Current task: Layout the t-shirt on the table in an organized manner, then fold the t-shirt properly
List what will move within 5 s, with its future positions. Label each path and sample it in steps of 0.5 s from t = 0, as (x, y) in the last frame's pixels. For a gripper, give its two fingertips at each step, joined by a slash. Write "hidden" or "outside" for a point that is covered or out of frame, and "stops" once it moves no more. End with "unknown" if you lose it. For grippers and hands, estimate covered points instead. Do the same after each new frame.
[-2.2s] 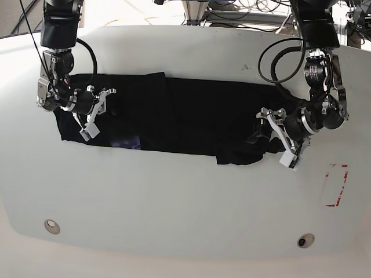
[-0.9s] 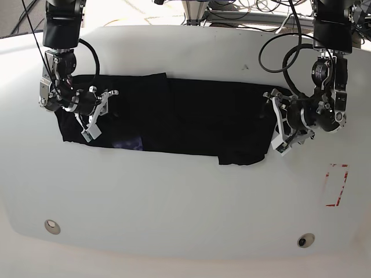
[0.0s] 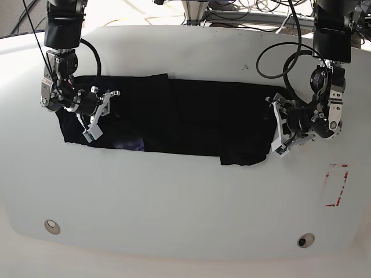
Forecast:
black t-shirt: (174, 118) (174, 118) (174, 118) (174, 118) (172, 118) (169, 118) (165, 118) stops
robot's left gripper: (276, 132)/(261, 119) (269, 129)/(265, 126) (267, 130)/(266, 130) (267, 131)/(266, 131) (256, 137)/(256, 137) (224, 136)/(223, 136) (199, 131)/(198, 130) (193, 128)/(191, 127) (221, 138)/(206, 128) (243, 152)/(224, 147) (246, 146)/(229, 147)

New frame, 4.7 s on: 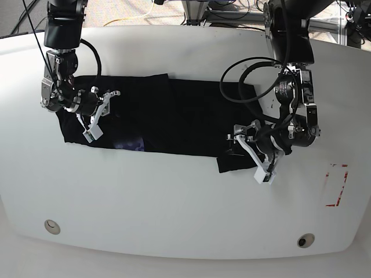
black t-shirt: (165, 118) (165, 118) (165, 118) (165, 118) (165, 118) (164, 118) (163, 118) (161, 117) (157, 117) (152, 116) (149, 115)
robot's left gripper: (246, 158)/(227, 156) (247, 143)/(230, 145) (253, 141)/(236, 144) (252, 139)/(235, 142) (243, 140)/(240, 140) (233, 141)/(230, 141) (218, 135)/(217, 134) (199, 131)/(197, 131) (179, 128)/(178, 127) (170, 124)/(168, 123) (160, 125)/(159, 124)

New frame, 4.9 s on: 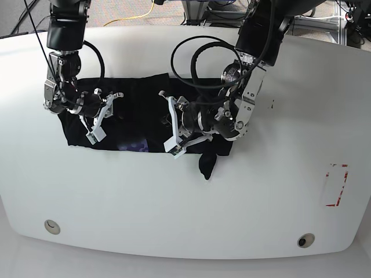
robot's left gripper: (161, 124)/(159, 123) (175, 130)/(161, 118) (210, 165)/(192, 155) (234, 179)/(215, 174) (222, 170)/(205, 167) (205, 170)/(189, 166) (199, 164)/(193, 162) (181, 159)/(176, 156) (171, 150)/(168, 148) (160, 142)/(158, 138) (188, 164)/(178, 153)

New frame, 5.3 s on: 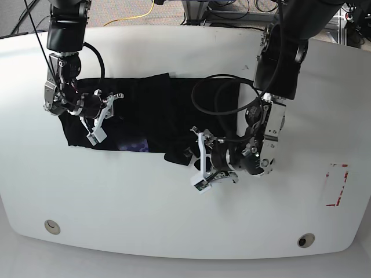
robot's left gripper: (196, 165)/(187, 154) (216, 146)/(211, 137) (202, 137)/(198, 128) (194, 152)/(189, 144) (189, 169)/(183, 160) (230, 133)/(223, 125) (229, 127)/(224, 122) (226, 130)/(222, 126) (228, 130)/(224, 126) stops
robot's right gripper: (130, 112)/(126, 114) (130, 113)/(126, 114) (130, 113)/(126, 114) (130, 113)/(126, 114) (130, 113)/(126, 114) (130, 113)/(126, 114) (130, 113)/(126, 114) (133, 114)/(126, 117) (119, 132)/(95, 139) (85, 134)/(65, 134) (62, 129)/(47, 122)

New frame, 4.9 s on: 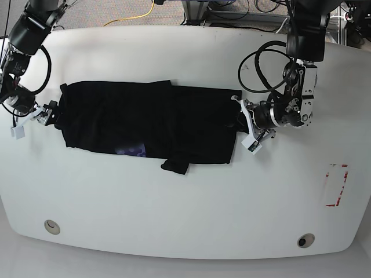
black t-shirt: (151, 122) (151, 121) (154, 120) (156, 120) (155, 120) (154, 121) (154, 121) (160, 120) (167, 119) (169, 117) (170, 116)
robot's left gripper: (231, 130)/(226, 126) (231, 130)/(226, 126) (233, 125)/(228, 121) (234, 125)/(229, 121) (233, 125)/(229, 121) (230, 125)/(225, 121) (214, 118)/(210, 114) (201, 113)/(197, 109) stops
robot's right gripper: (65, 129)/(49, 122) (68, 125)/(53, 116) (88, 130)/(73, 123) (98, 133)/(85, 126) (96, 124)/(95, 124) (95, 131)/(94, 131) (109, 132)/(107, 132) (136, 134)/(134, 134) (151, 135)/(149, 136) (174, 129)/(167, 133) (209, 129)/(188, 146)

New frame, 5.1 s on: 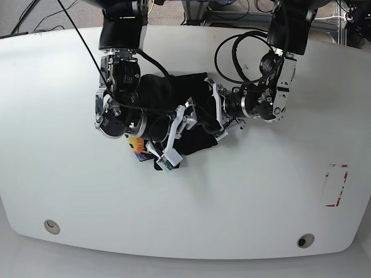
black t-shirt: (170, 116) (169, 115) (169, 115) (169, 115) (169, 115) (169, 115) (170, 116) (178, 118) (188, 126) (194, 132) (195, 133)
robot's left gripper: (201, 113)/(197, 108) (211, 118)/(206, 113) (240, 146)/(227, 136) (300, 154)/(285, 147) (309, 143)/(294, 137) (309, 143)/(294, 136) (309, 143)/(294, 136) (308, 140)/(294, 134) (308, 140)/(293, 134) (305, 137)/(290, 130) (296, 132)/(282, 125)
robot's right gripper: (214, 132)/(193, 150) (188, 140)/(166, 159) (172, 140)/(150, 158) (186, 147)/(166, 163) (206, 135)/(189, 156) (194, 132)/(188, 140) (194, 136)/(193, 137) (203, 144)/(203, 144) (204, 161)/(204, 162) (207, 173)/(206, 174) (226, 163)/(211, 182)

